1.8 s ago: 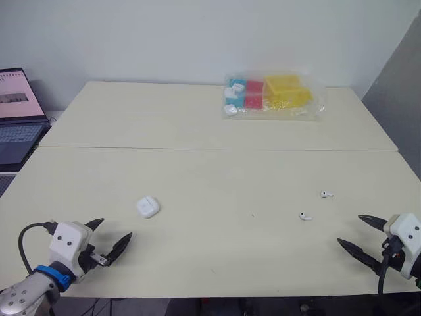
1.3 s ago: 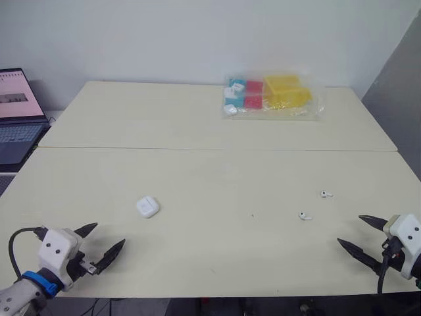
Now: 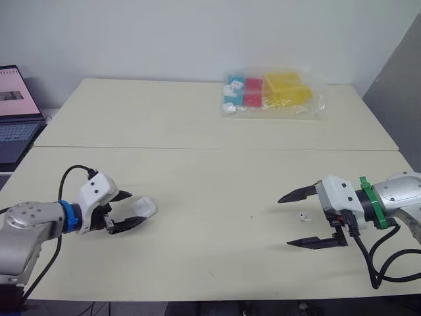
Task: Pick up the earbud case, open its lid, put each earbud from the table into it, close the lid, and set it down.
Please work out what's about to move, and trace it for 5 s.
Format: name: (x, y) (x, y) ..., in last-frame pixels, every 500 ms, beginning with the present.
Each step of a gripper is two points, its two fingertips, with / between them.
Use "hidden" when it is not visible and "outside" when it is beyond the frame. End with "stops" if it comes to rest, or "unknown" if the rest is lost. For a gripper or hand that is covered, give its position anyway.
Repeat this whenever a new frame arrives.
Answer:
white earbud case: (148, 207) (147, 206) (147, 205) (147, 207) (200, 205) (234, 200) (236, 194) (235, 193) (246, 196) (253, 196) (257, 196)
left gripper: (132, 195)/(147, 218) (136, 195)/(149, 216) (140, 195)/(152, 215) (145, 197)/(155, 217) (200, 193)/(206, 217) (236, 187)/(239, 214) (239, 181)/(240, 208) (238, 180)/(240, 207) (218, 187)/(223, 216) (228, 187)/(235, 217) (243, 185)/(252, 215)
right gripper: (278, 202)/(287, 243) (269, 197)/(277, 238) (260, 193)/(267, 233) (255, 190)/(259, 230) (254, 192)/(249, 221) (249, 194)/(237, 212) (240, 195)/(229, 206) (239, 196)/(230, 203) (249, 197)/(243, 205) (256, 193)/(252, 204) (261, 189)/(259, 203)

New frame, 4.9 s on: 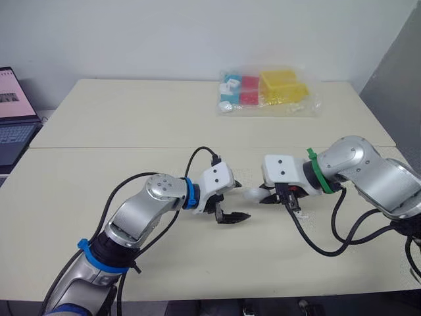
white earbud case: (257, 196) (257, 200) (257, 203) (255, 201) (254, 200) (254, 201) (253, 200) (251, 190) (251, 181) (249, 181) (243, 177)
left gripper: (242, 186)/(251, 216) (249, 182)/(257, 213) (251, 189)/(257, 210) (251, 189)/(256, 212) (250, 190)/(256, 213) (250, 193)/(255, 211) (249, 194)/(255, 207) (247, 186)/(254, 197) (247, 178)/(255, 188) (245, 179)/(252, 189) (239, 177)/(247, 186)
right gripper: (261, 188)/(259, 202) (261, 192)/(259, 207) (261, 196)/(259, 211) (258, 193)/(257, 208) (257, 191)/(256, 207) (257, 192)/(255, 208) (260, 189)/(260, 210) (267, 170)/(270, 207) (257, 154)/(258, 193) (268, 154)/(265, 190) (302, 165)/(293, 196)

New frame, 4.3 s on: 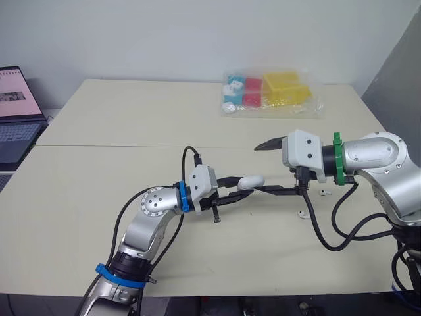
white earbud case: (251, 183) (246, 179) (240, 175) (243, 175) (246, 177) (246, 177) (246, 178) (247, 182) (246, 184) stops
white earbud: (326, 194) (326, 194) (326, 194) (326, 194) (326, 194) (326, 194) (326, 197) (330, 211) (336, 224) hidden (340, 226)
left gripper: (247, 180)/(254, 190) (241, 178)/(249, 187) (236, 176)/(244, 184) (238, 177)/(247, 186) (240, 179)/(250, 187) (241, 179)/(251, 188) (241, 180)/(250, 189) (241, 183)/(251, 192) (241, 186)/(250, 195) stops
right gripper: (254, 149)/(253, 188) (288, 160)/(282, 193) (322, 171)/(311, 199) (326, 174)/(318, 200) (323, 178)/(320, 202) (322, 183)/(321, 202) (320, 191)/(320, 202) (326, 209)/(327, 216) (330, 214)/(332, 228) (329, 206)/(332, 230) (336, 217)/(339, 238)

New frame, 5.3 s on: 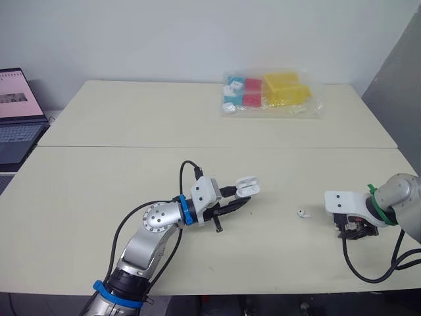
white earbud case: (247, 187) (247, 188) (245, 171) (243, 154) (242, 148) (242, 149) (243, 151) (242, 152) (243, 154) (245, 161) (246, 164)
white earbud: (340, 226) (337, 226) (302, 189) (267, 151) (252, 140) (251, 145) (250, 149) (250, 152) (251, 154) (252, 161) (253, 164)
left gripper: (242, 189)/(251, 197) (241, 190)/(251, 198) (240, 173)/(250, 181) (239, 157)/(249, 165) (239, 151)/(249, 158) (239, 152)/(249, 159) (239, 154)/(249, 162) (238, 155)/(248, 163) (239, 157)/(249, 164) (241, 163)/(250, 170) (241, 167)/(251, 174)
right gripper: (335, 221)/(338, 236) (334, 224)/(335, 230) (299, 185)/(297, 192) (265, 146)/(260, 154) (251, 135)/(245, 142) (251, 140)/(246, 147) (253, 143)/(245, 154) (260, 146)/(246, 165) (289, 167)/(277, 188) (305, 191)/(298, 211) (303, 202)/(299, 218)

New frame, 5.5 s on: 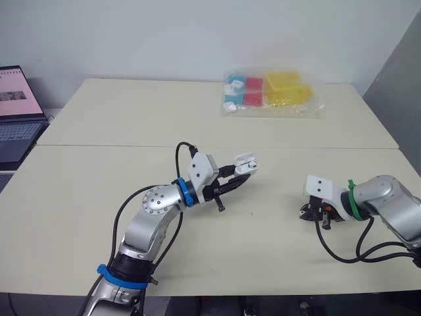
white earbud case: (246, 165) (245, 167) (243, 169) (246, 170) (248, 172) (248, 172) (248, 172) (243, 163) (239, 153) stops
white earbud: (253, 165) (252, 167) (251, 169) (253, 171) (255, 173) (255, 173) (255, 173) (249, 163) hidden hidden hidden
white earbud: (304, 213) hidden hidden hidden (330, 230) (330, 230) (330, 230) (285, 179) (239, 145) (235, 146) (234, 149)
left gripper: (241, 167)/(251, 174) (240, 169)/(250, 176) (239, 171)/(249, 178) (241, 173)/(251, 181) (243, 175)/(253, 183) (243, 175)/(253, 183) (243, 175)/(253, 183) (238, 166)/(248, 173) (236, 157)/(247, 164) (234, 154)/(243, 162) (234, 154)/(243, 162)
right gripper: (301, 209)/(299, 217) (311, 208)/(312, 224) (321, 207)/(324, 230) (324, 214)/(327, 235) (326, 221)/(330, 239) (326, 224)/(329, 236) (326, 226)/(328, 232) (280, 174)/(279, 184) (238, 140)/(233, 149) (235, 141)/(229, 149) (234, 144)/(228, 152)

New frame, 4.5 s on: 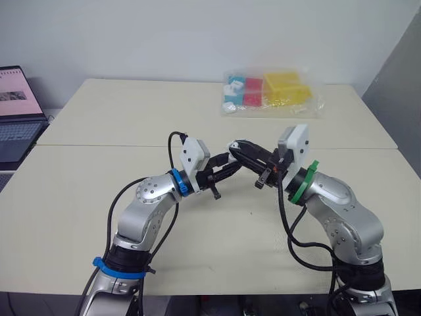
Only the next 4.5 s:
white earbud case: (237, 151) (238, 151) (238, 151) (237, 150) (238, 150) (244, 156) (247, 159) (250, 165) (249, 168) (248, 193)
white earbud: hidden hidden hidden (244, 151) (245, 150) (251, 156) (254, 159) hidden hidden hidden
white earbud: (235, 146) (234, 149) (233, 150) (234, 153) (235, 153) (241, 159) (244, 162) hidden hidden hidden
left gripper: (234, 154)/(243, 162) (234, 154)/(243, 162) (234, 154)/(243, 161) (234, 154)/(243, 161) (234, 153)/(244, 161) (239, 159)/(249, 166) (242, 162)/(252, 169) (245, 165)/(254, 172) (244, 167)/(253, 174) (246, 191)/(252, 197)
right gripper: (235, 141)/(229, 149) (234, 144)/(228, 152) (233, 144)/(218, 163) (238, 144)/(221, 164) (253, 134)/(235, 156) (255, 121)/(251, 128) (246, 139)/(245, 142) (247, 149)/(246, 152) (247, 159)/(247, 161) (267, 187)/(266, 190)

